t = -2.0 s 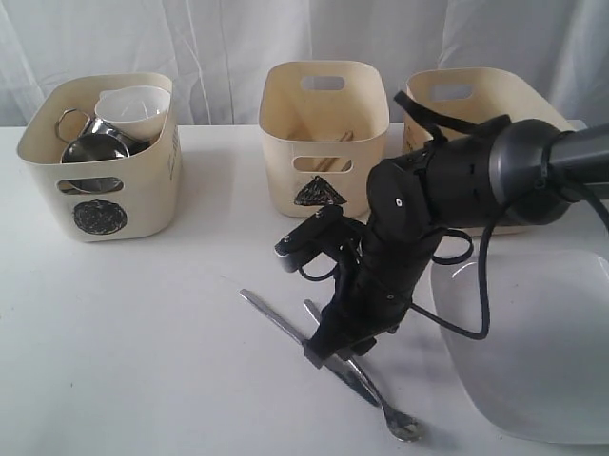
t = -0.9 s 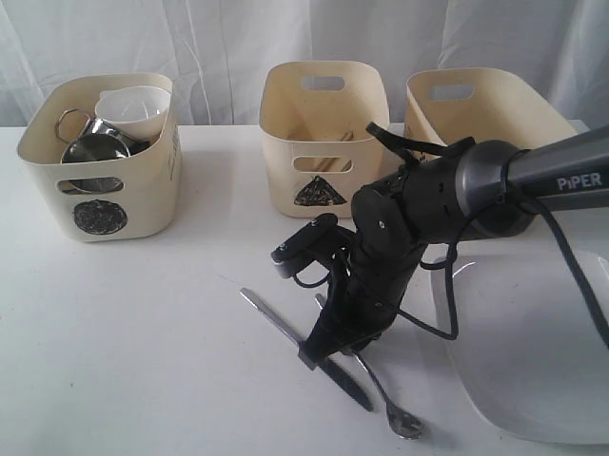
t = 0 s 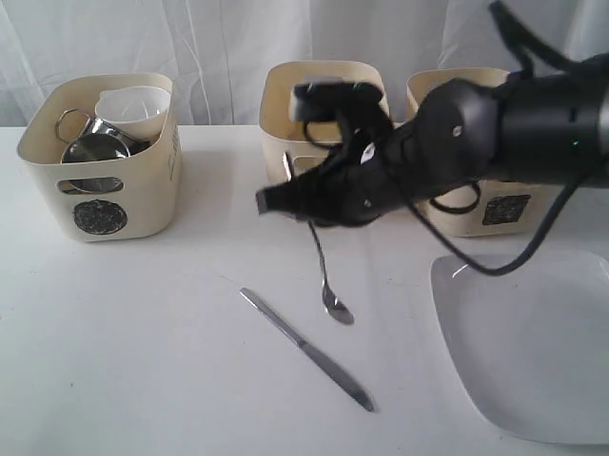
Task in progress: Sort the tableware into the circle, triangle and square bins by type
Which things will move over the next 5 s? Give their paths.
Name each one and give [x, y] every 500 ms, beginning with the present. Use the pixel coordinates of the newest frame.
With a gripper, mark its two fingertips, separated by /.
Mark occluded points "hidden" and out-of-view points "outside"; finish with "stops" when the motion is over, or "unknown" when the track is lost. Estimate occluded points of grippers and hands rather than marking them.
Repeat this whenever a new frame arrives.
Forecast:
metal spoon: [318, 244] [330, 193] [342, 143] hidden hidden hidden hidden hidden hidden hidden hidden
metal table knife: [307, 349] [307, 349] [307, 349] [307, 349] [307, 349] [307, 349] [300, 353] [299, 308] [306, 229] [333, 108] [331, 75]
robot's right gripper: [300, 219]/[307, 218] [366, 33]/[372, 35] [323, 44]/[344, 52] [322, 286]/[343, 261] [288, 342]/[309, 307] [284, 343]/[308, 310] [276, 353]/[291, 337] [268, 320]/[276, 315] [290, 248]/[299, 248] [334, 74]/[342, 78] [333, 33]/[339, 37]

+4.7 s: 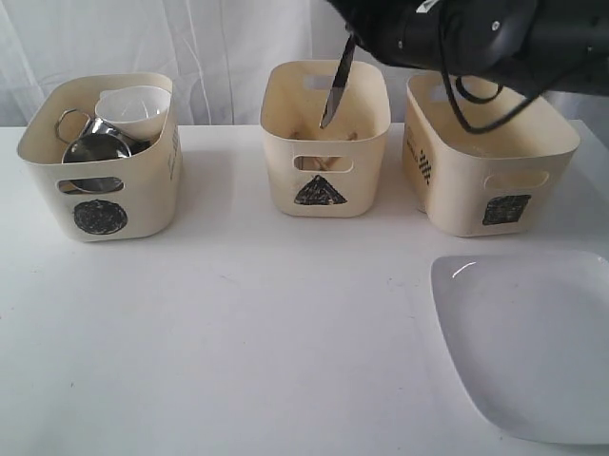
metal table knife: [350, 48] [318, 93] [323, 125] [329, 157] stops
white square plate: [536, 346] [536, 346] [536, 346] [536, 346] [537, 343] [546, 332] [555, 321] [554, 233] [551, 126] [557, 81] [489, 115]
robot's right gripper: [352, 23]/[360, 28] [319, 51]/[332, 57] [338, 119]/[353, 117] [377, 282]/[424, 246] [422, 352]/[472, 317] [481, 414]/[509, 390] [549, 363]/[553, 360] outside [566, 177]/[572, 174] [462, 53]/[467, 50] [409, 77]/[413, 75]

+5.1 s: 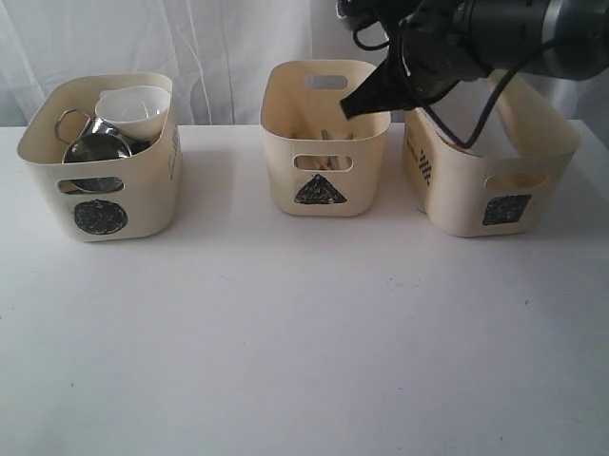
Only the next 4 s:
white square plate: [476, 122] [459, 129] stops
robot's right gripper: [407, 91]/[410, 89] [400, 87]/[424, 75] [487, 58]/[496, 54] outside outside [596, 373]/[596, 373] stops

